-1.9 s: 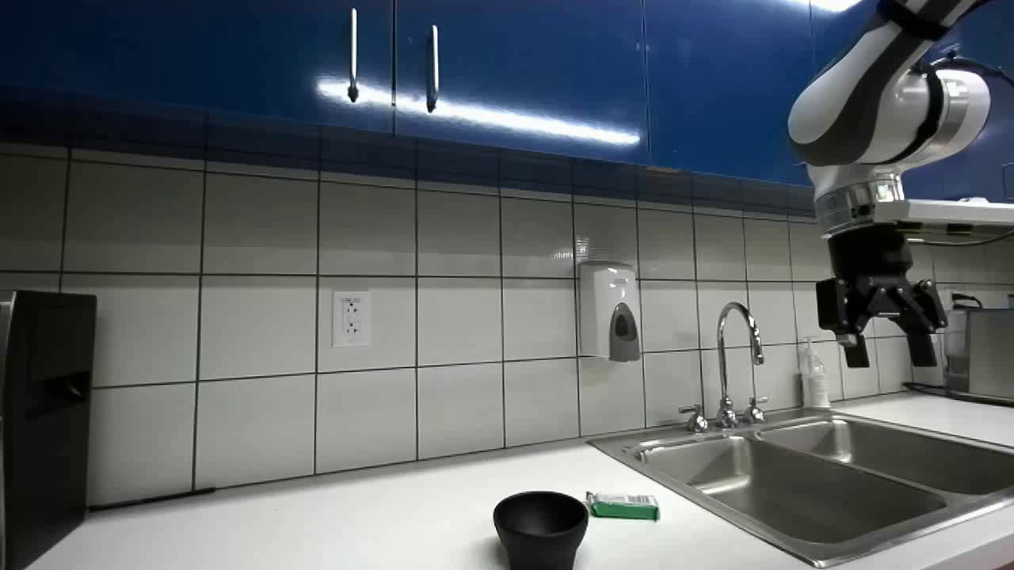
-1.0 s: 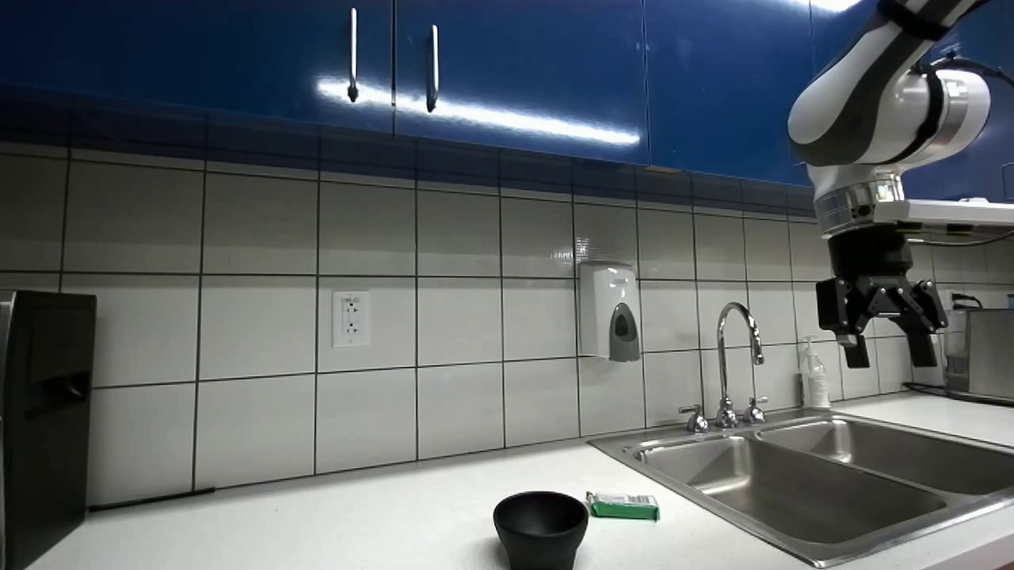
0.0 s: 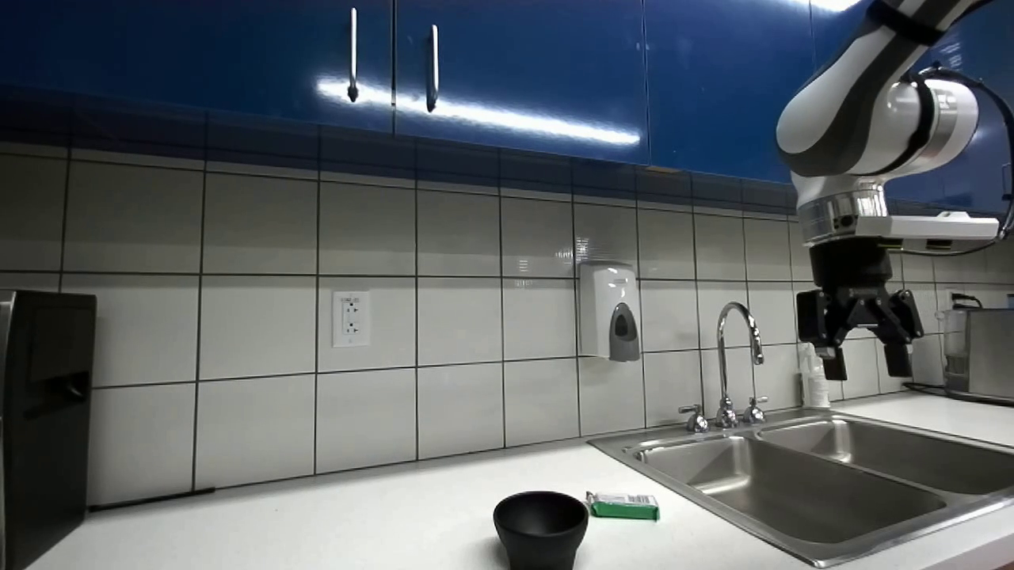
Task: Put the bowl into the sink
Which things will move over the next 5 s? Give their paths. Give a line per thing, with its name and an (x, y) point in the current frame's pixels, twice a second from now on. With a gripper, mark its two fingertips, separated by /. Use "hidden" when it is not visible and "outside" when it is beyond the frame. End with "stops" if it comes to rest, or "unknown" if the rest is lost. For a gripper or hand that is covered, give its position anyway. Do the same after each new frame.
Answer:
gripper: (896, 376)/(841, 380) (858, 384)/(802, 392) (824, 393)/(762, 403) (791, 417)/(717, 422) (738, 442)/(659, 443) (683, 456)/(605, 452) (646, 467)/(573, 465) (623, 490)/(553, 489) (618, 507)/(550, 507) (617, 515)/(551, 516) (604, 531)/(566, 532)

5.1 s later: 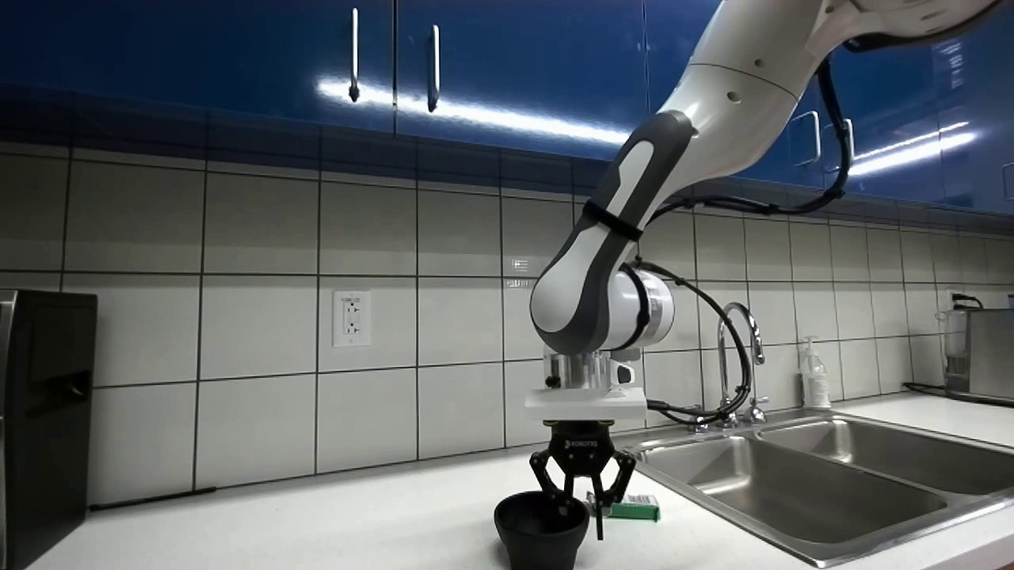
black bowl: (540, 532) (534, 526) (528, 516) (556, 469) (621, 442) (678, 430) (721, 433) (749, 450) (763, 479) (771, 511) (777, 534)
gripper: (599, 534)/(572, 534) (580, 521)/(573, 521) (575, 511)/(569, 511) (597, 468)/(591, 467) (661, 442)/(655, 441) (720, 431)/(714, 430) (762, 435)/(757, 434) (791, 454)/(786, 453) (805, 480)/(799, 479) (812, 514)/(807, 513) (816, 538)/(811, 537)

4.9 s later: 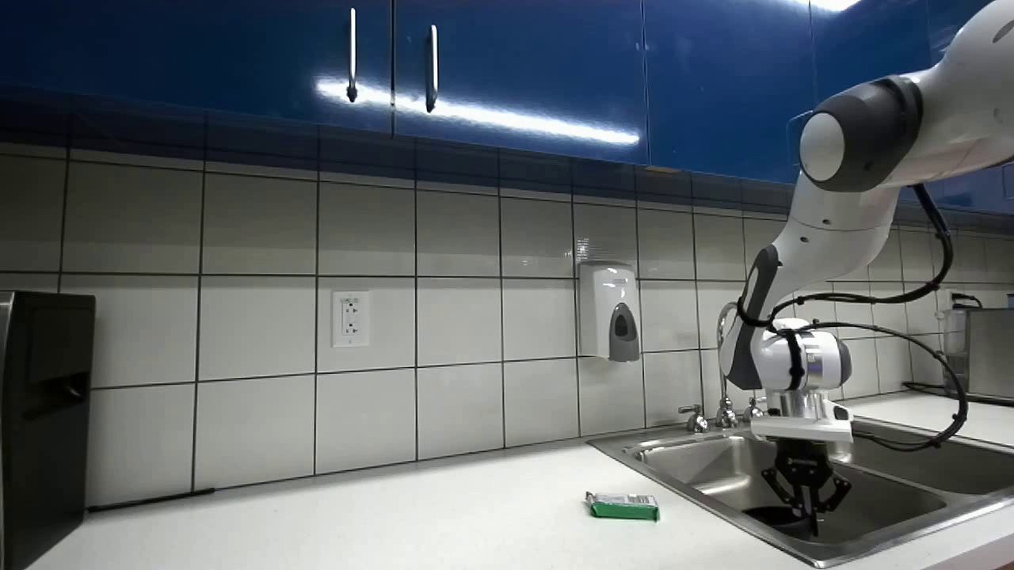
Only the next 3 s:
gripper: (816, 535)/(810, 534) (817, 544)/(811, 542) (832, 551)/(797, 544) (840, 536)/(778, 523) (824, 495)/(766, 483) (814, 461)/(755, 449) (804, 440)/(746, 429)

